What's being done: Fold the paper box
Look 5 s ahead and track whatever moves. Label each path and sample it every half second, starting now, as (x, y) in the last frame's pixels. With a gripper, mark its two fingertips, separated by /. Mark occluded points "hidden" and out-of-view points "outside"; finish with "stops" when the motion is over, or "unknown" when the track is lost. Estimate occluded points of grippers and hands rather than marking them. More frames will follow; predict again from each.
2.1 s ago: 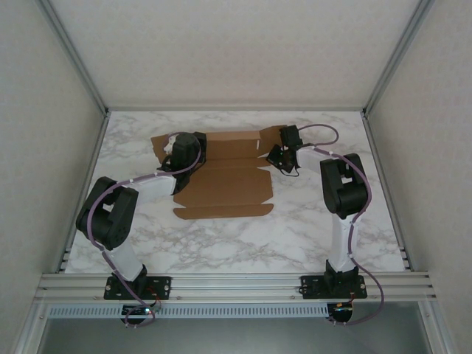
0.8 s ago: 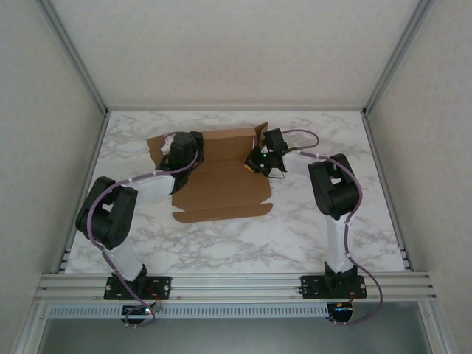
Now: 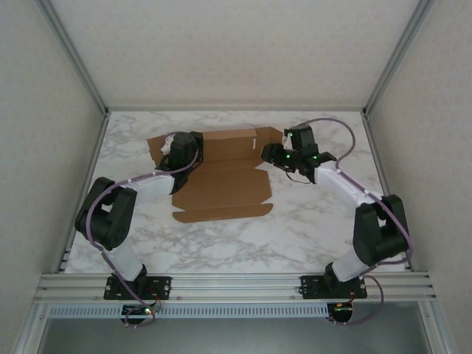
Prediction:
brown cardboard box: (218, 173) (218, 173) (217, 174) (215, 175) (213, 176) (213, 177) stops
robot's left gripper: (199, 135)/(199, 135) (200, 135)/(200, 135) (200, 135)/(200, 135) (199, 136)/(199, 135) (199, 135)/(199, 135) (200, 137)/(200, 136) (199, 141)/(199, 141) (199, 141)/(199, 141) (196, 144)/(196, 143) stops
robot's right gripper: (263, 154)/(273, 159) (288, 140)/(297, 139) (287, 137)/(294, 136) (270, 138)/(278, 135) (260, 152)/(265, 148) (252, 156)/(259, 150) (251, 156)/(260, 150) (250, 155)/(257, 151) (252, 151)/(255, 150) (253, 150)/(255, 150) (251, 155)/(261, 155)

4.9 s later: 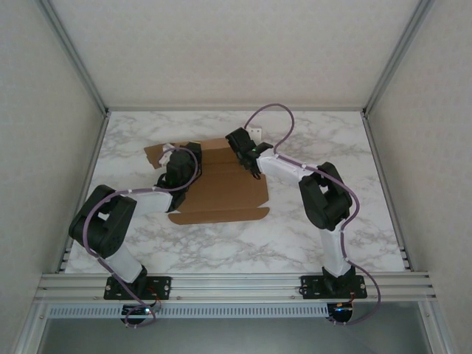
robot's right gripper: (254, 153)/(256, 153) (246, 160)/(268, 157) (243, 166)/(263, 158) (250, 163)/(260, 159) (254, 156)/(256, 155) (255, 153)/(257, 153) (252, 155)/(268, 156) (264, 149)/(288, 147) (255, 175)/(269, 169) (254, 168)/(265, 163) (252, 156)/(265, 152)

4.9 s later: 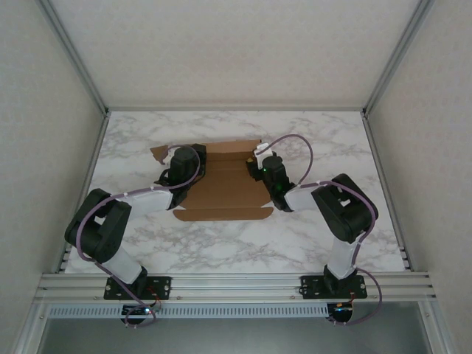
brown cardboard box: (218, 179) (219, 181) (222, 190) (221, 195) (221, 199) (221, 198) stops
robot's left gripper: (203, 148)/(203, 147) (204, 150)/(204, 150) (207, 160)/(207, 160) (204, 167)/(204, 167) (205, 163)/(205, 163) stops
robot's right gripper: (251, 159)/(265, 154) (259, 157)/(263, 156) (265, 166)/(267, 165) (262, 175)/(265, 174) (259, 176)/(272, 172) (258, 176)/(266, 174) (261, 168)/(262, 168) (259, 166)/(261, 166) (256, 179)/(276, 173) (268, 175)/(283, 170) (256, 175)/(268, 170)

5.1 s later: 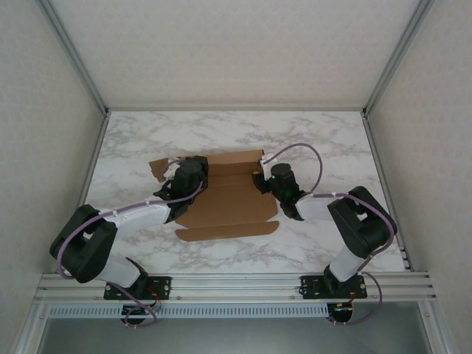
brown cardboard box: (221, 195) (223, 194) (224, 195) (229, 196) (234, 194) stops
robot's left gripper: (204, 160)/(204, 159) (206, 159)/(206, 159) (207, 165)/(207, 161) (209, 171)/(211, 162) (205, 187)/(215, 177) (173, 162)/(184, 154) (182, 165)/(193, 156) (190, 166)/(200, 158) (199, 166)/(203, 162) (201, 163)/(203, 160) (181, 171)/(187, 164)
robot's right gripper: (256, 172)/(265, 168) (263, 166)/(264, 166) (265, 165)/(266, 165) (267, 165)/(268, 165) (276, 164)/(277, 164) stops

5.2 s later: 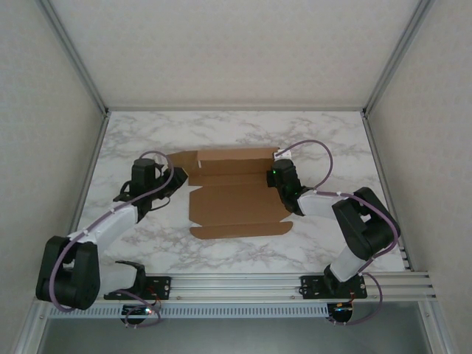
robot's left gripper: (181, 178)/(185, 174) (182, 183)/(188, 177) (182, 177)/(189, 170) (184, 173)/(192, 166) (191, 173)/(198, 167) (200, 172)/(207, 166) (201, 173)/(208, 167) (168, 164)/(177, 158) (131, 155)/(143, 145) (160, 145)/(174, 144) (164, 157)/(177, 158)

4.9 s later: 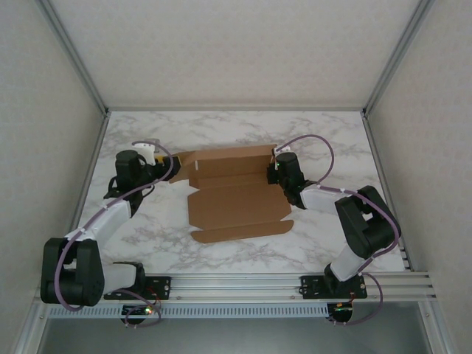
robot's left gripper: (163, 157)/(177, 158) (171, 161)/(176, 161) (176, 160)/(177, 160) (178, 159)/(178, 159) (161, 163)/(174, 157) (137, 154)/(149, 146) (167, 157)/(176, 151) (185, 164)/(194, 160) (185, 165)/(195, 161) (175, 179)/(187, 174) (189, 174)/(203, 173)

